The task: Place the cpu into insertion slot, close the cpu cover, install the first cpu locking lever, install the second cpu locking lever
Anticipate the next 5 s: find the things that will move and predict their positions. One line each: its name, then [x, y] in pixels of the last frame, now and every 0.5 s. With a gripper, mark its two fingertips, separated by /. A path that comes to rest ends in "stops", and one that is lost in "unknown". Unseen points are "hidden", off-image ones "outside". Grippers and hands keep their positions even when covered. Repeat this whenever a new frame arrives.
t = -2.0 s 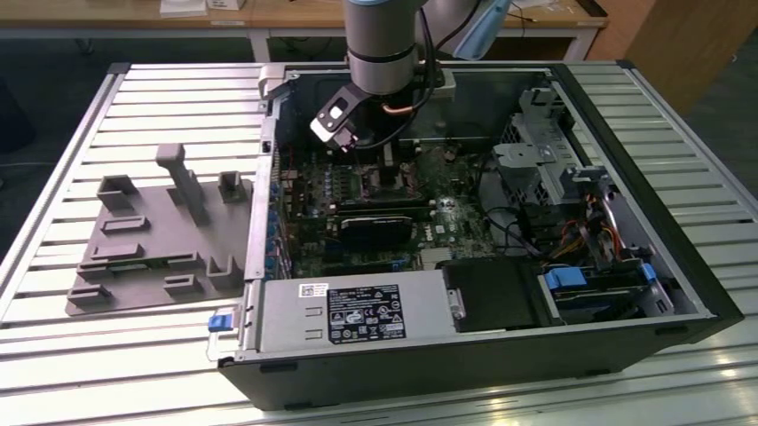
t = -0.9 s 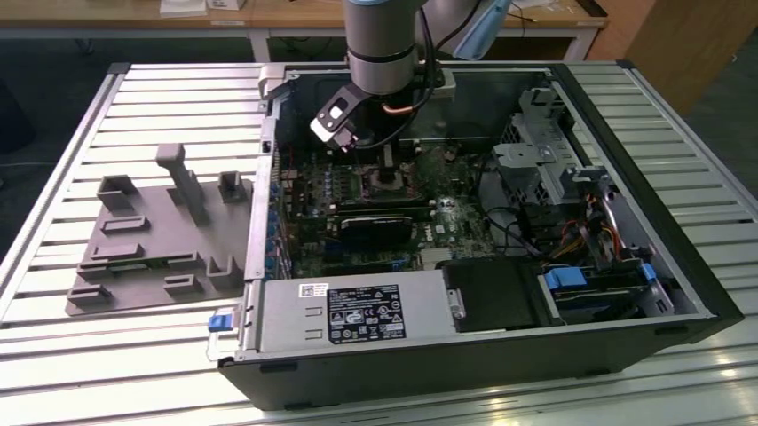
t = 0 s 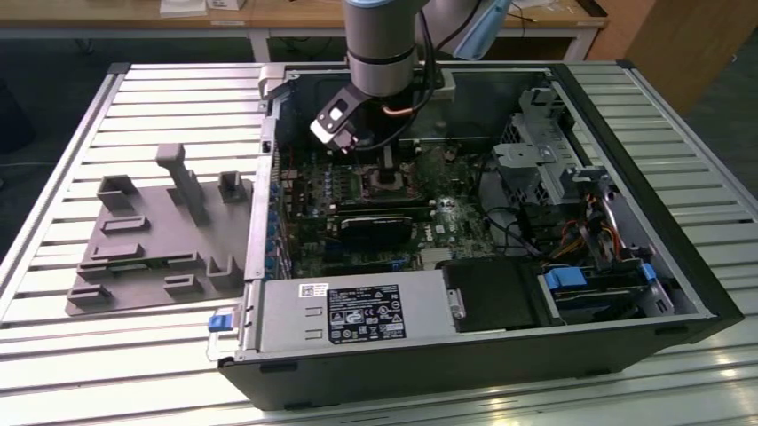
gripper: [386, 183]/[386, 183] [386, 184]/[386, 184] [386, 185]/[386, 185] [386, 185]/[386, 185] [386, 184]/[386, 184] [386, 181]/[386, 181] [387, 178]/[387, 178] [387, 174]/[387, 173] [388, 168]/[388, 168] [388, 162]/[388, 162] [389, 159]/[389, 159]

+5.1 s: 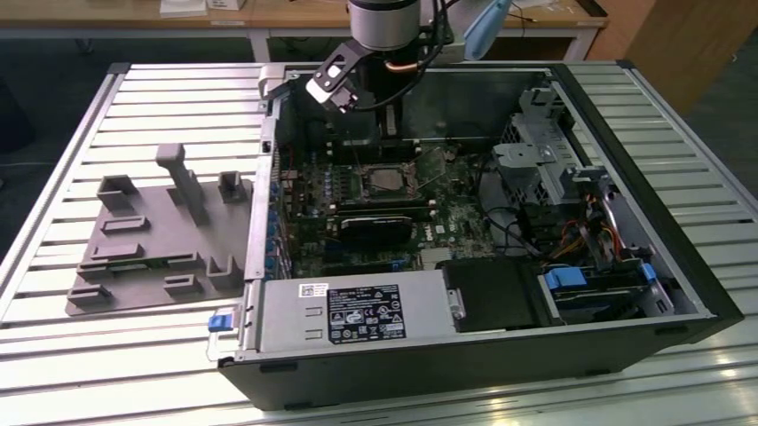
gripper: [389, 159]/[389, 159] [389, 159]/[389, 159] [389, 159]/[389, 159] [389, 158]/[389, 158] [389, 157]/[389, 157] [393, 157]/[393, 157] [399, 157]/[399, 156] [405, 156]/[405, 156] [411, 156]/[411, 156] [416, 156]/[416, 156] [422, 155]/[422, 155]

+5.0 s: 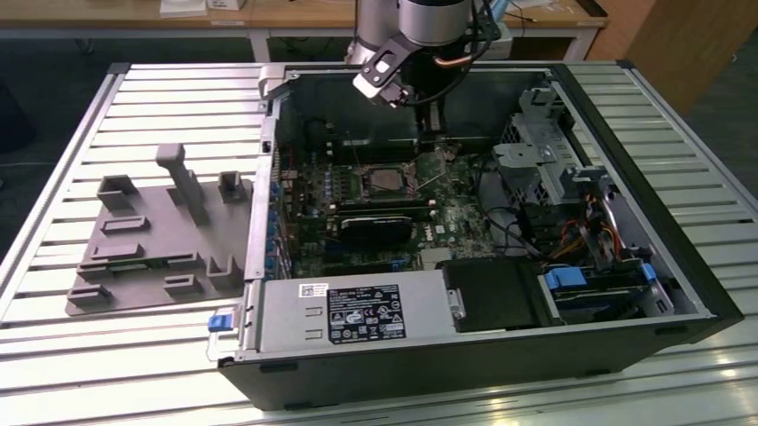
gripper: [422, 155]/[422, 155] [430, 155]/[430, 155] [438, 155]/[438, 155] [447, 155]/[447, 154] [454, 155]/[454, 155] [456, 158]/[456, 158] [456, 161]/[456, 161] stops

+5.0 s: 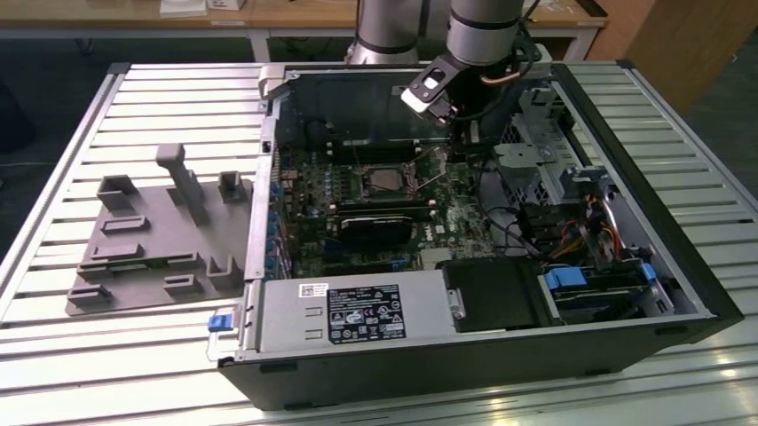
gripper: [453, 165]/[453, 165] [452, 166]/[452, 166] [452, 167]/[452, 167] [451, 167]/[451, 167] [448, 167]/[448, 167] [442, 168]/[442, 168] [439, 168]/[439, 168] [439, 168]/[439, 168] [436, 168]/[436, 168] [434, 168]/[434, 168] [430, 168]/[430, 168]

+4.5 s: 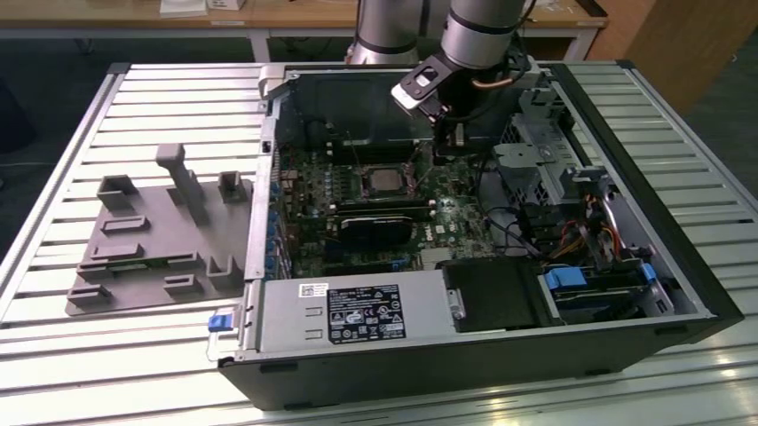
metal CPU socket cover: [422, 164] [419, 164] [417, 163] [413, 163] [411, 163] [401, 170] [386, 180] stops
gripper: [434, 168]/[434, 168] [430, 168]/[430, 168] [427, 168]/[427, 168] [424, 168]/[424, 168] [420, 168]/[420, 168] [417, 169]/[417, 168] [416, 169]/[416, 169] [416, 169]/[416, 169] [413, 169]/[413, 169] [406, 170]/[406, 170] [399, 171]/[399, 171]

